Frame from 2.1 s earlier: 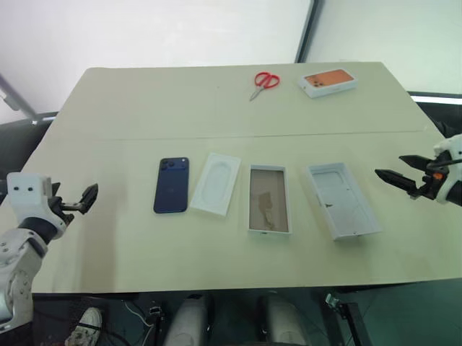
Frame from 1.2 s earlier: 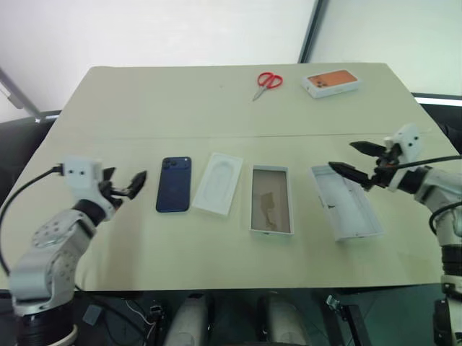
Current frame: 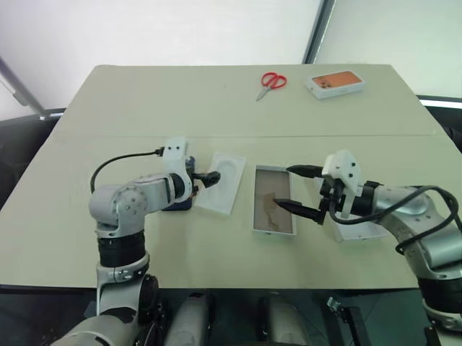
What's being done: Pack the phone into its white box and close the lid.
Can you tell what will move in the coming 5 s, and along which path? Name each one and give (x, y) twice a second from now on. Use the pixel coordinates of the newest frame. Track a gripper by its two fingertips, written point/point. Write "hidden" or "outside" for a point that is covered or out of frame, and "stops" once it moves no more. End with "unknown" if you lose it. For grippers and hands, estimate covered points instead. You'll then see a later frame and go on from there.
white insert tray: (217, 184) (225, 183) (221, 170) (255, 159) (263, 173) (278, 191) (277, 198) (276, 199) (273, 199) stops
left gripper: (220, 175)/(212, 180) (220, 183)/(216, 188) (210, 169)/(211, 176) (242, 157)/(239, 164) (252, 171)/(249, 179) (268, 186)/(264, 190) (265, 184)/(257, 187) (219, 183)/(205, 175) (201, 200)/(180, 180) (188, 197)/(165, 179) (167, 184)/(154, 181)
right gripper: (273, 200)/(286, 169) (273, 201)/(287, 170) (278, 198)/(293, 167) (308, 183)/(326, 154) (308, 184)/(326, 154) (304, 184)/(322, 154) (298, 185)/(312, 161) (284, 182)/(289, 173) (267, 180)/(270, 176) (261, 176)/(264, 173) (232, 177)/(235, 174)

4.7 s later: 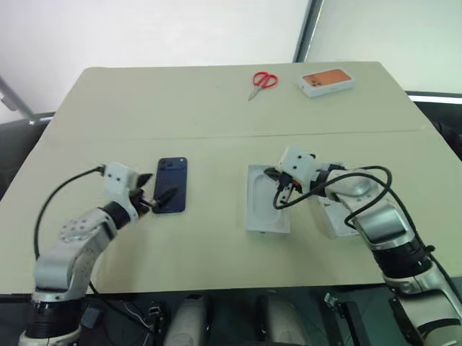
dark blue phone: (173, 185) (173, 185) (173, 183) (173, 181) (172, 181) (179, 179) (202, 182) (232, 189) (262, 195) stops
left gripper: (178, 187)/(153, 174) (157, 182)/(154, 187) (171, 182)/(166, 189) (184, 183)/(178, 191) (178, 184)/(175, 190) (177, 183)/(175, 189) (199, 184)/(197, 191) (235, 189)/(230, 196) (270, 193)/(263, 200) (215, 191)/(198, 186) (197, 198)/(177, 181)
right gripper: (263, 172)/(266, 169) (205, 182)/(207, 179) (196, 188)/(199, 184) (188, 193)/(190, 190) (192, 194)/(194, 190) (210, 180)/(214, 177) (238, 170)/(241, 167) (265, 167)/(268, 164) (293, 164)/(296, 161) (267, 173)/(271, 170) (245, 187)/(249, 183)

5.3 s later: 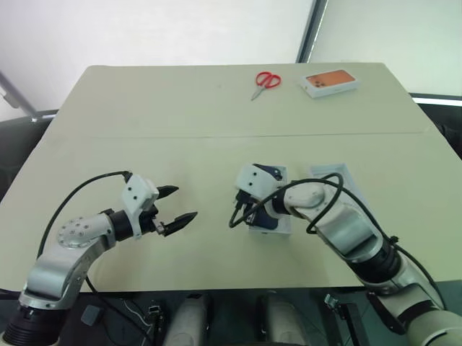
dark blue phone: (265, 197) (270, 199) (270, 199) (271, 200) (274, 202) stops
white box lid with blue phone picture: (344, 201) (344, 201) (344, 201) (344, 201) (344, 201) (344, 201) (344, 201) (344, 201) (335, 187) (265, 154) (239, 182)
left gripper: (198, 212)/(179, 187) (201, 213)/(182, 189) (208, 207)/(193, 189) (222, 208)/(212, 195) (247, 217)/(242, 208) (253, 217)/(249, 209) (241, 203)/(238, 196) (234, 209)/(232, 200) (230, 210)/(227, 202) (208, 192)/(204, 185) (210, 192)/(206, 186)
right gripper: (236, 197)/(239, 193) (252, 203)/(254, 198) (283, 198)/(285, 195) (304, 201)/(307, 198) (300, 211)/(302, 207) (302, 212)/(307, 205) (310, 202)/(320, 191) (307, 213)/(320, 208) (316, 193)/(323, 192) (255, 157)/(261, 155) (230, 178)/(237, 178)

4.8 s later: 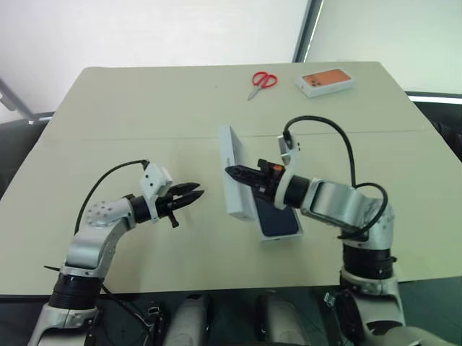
white box base with brown interior: (276, 205) (276, 205) (276, 205) (276, 205) (276, 205) (278, 205) (279, 205) (279, 205) (279, 205) (283, 205) (286, 204)
white box lid with blue phone picture: (237, 172) (243, 197) (255, 201) (267, 205) (271, 207) (275, 203) (276, 202) (272, 203) (276, 205) (282, 202) (285, 200)
left gripper: (204, 191)/(201, 185) (219, 194)/(215, 187) (219, 200)/(215, 193) (219, 206)/(216, 199) (236, 210)/(233, 204) (250, 201)/(246, 195) (251, 195)/(247, 188) (245, 197)/(241, 191) (250, 205)/(247, 199) (256, 205)/(252, 199) (259, 199)/(254, 193)
right gripper: (225, 169)/(232, 169) (237, 191)/(244, 191) (263, 189)/(268, 187) (290, 187)/(293, 184) (297, 189)/(300, 185) (295, 190)/(299, 187) (295, 191)/(298, 187) (295, 189)/(298, 186) (295, 189)/(299, 186) (298, 188)/(301, 184) (301, 186)/(304, 182)

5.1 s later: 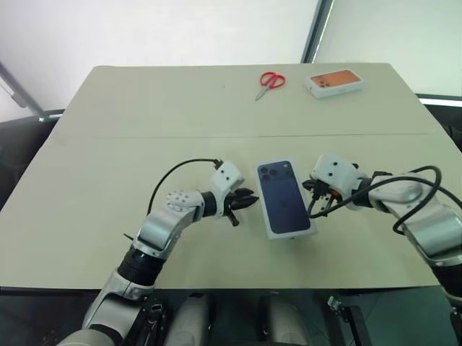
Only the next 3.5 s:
left gripper: (259, 197)/(254, 192) (260, 197)/(255, 191) (260, 196)/(255, 190) (260, 196)/(255, 190) (255, 176)/(250, 171) (260, 171)/(255, 166) (256, 170)/(251, 165) (238, 160)/(232, 156)
right gripper: (302, 185)/(305, 182) (302, 186)/(305, 182) (302, 186)/(305, 183) (302, 187)/(305, 183) (313, 186)/(316, 183) (303, 211)/(306, 207) (301, 216)/(303, 212) (302, 188)/(306, 185)

